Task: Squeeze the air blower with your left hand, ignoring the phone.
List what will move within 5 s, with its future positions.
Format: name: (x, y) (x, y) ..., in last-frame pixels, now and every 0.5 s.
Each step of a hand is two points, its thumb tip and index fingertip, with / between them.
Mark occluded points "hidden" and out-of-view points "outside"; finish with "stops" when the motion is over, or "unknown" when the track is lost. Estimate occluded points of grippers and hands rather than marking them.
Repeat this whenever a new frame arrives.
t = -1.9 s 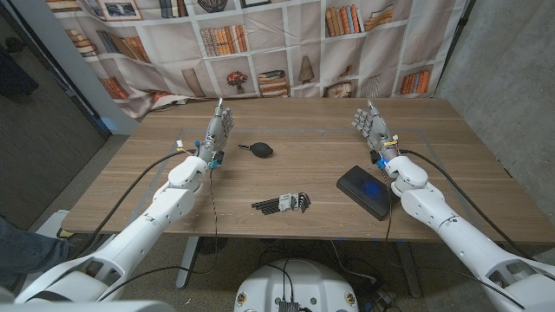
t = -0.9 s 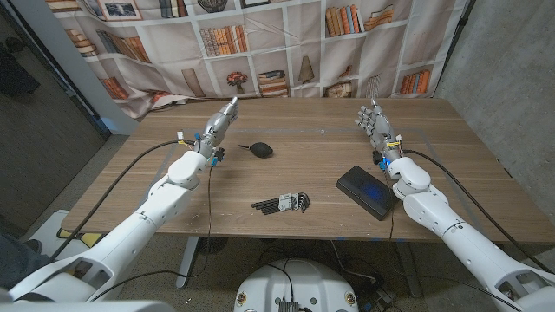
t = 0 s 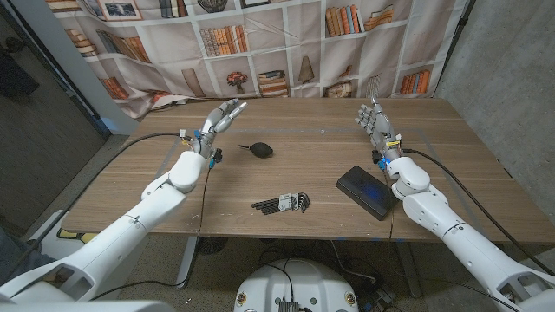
left robot hand: (246, 103)/(238, 100) (252, 109)/(239, 99) (258, 113)/(243, 98) (260, 117)/(246, 100) (261, 122)/(249, 102) (262, 127)/(251, 105) (261, 133)/(254, 109) (256, 138)/(255, 114) (256, 142)/(257, 118) (257, 146)/(259, 123) (259, 149)/(260, 127)

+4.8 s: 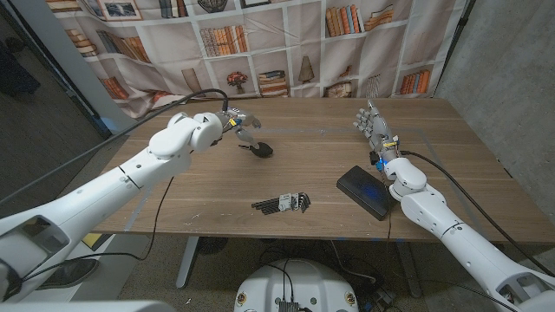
black rubber air blower: (259, 150) (259, 150) (259, 150) (259, 150) (259, 150) (260, 150) (260, 149) (259, 147) (258, 145) (258, 140) (258, 132)
left robot hand: (258, 148)/(260, 126) (259, 152)/(261, 130) (258, 157)/(261, 135) (261, 157)/(263, 137) (262, 157)/(264, 138) (263, 158)/(266, 141) (264, 159)/(267, 143) (262, 155)/(267, 141) (263, 153)/(268, 141) (262, 147)/(268, 136) (262, 139)/(268, 129)

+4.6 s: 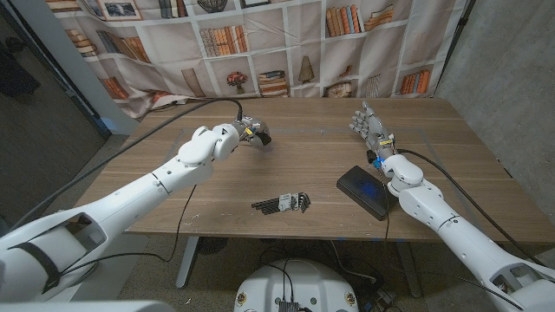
black rubber air blower: (258, 139) (258, 131) (258, 123) (259, 120) (260, 122) (262, 123) (263, 123) (263, 122) (264, 121) (266, 128) (266, 146)
left robot hand: (262, 146)/(268, 135) (262, 138)/(268, 127) (261, 130)/(267, 119) (263, 127)/(269, 117) (263, 125)/(271, 118) (265, 125)/(272, 118) (265, 126)/(272, 119) (267, 127)/(272, 118) stops

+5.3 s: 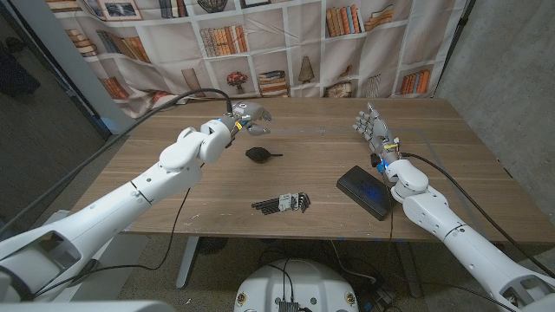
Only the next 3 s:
left robot hand: (270, 132)/(271, 120) (269, 137)/(269, 125) (270, 136)/(268, 127) (270, 125)/(265, 120) (264, 111)/(258, 110) (255, 99)/(249, 102) (245, 90)/(240, 96)

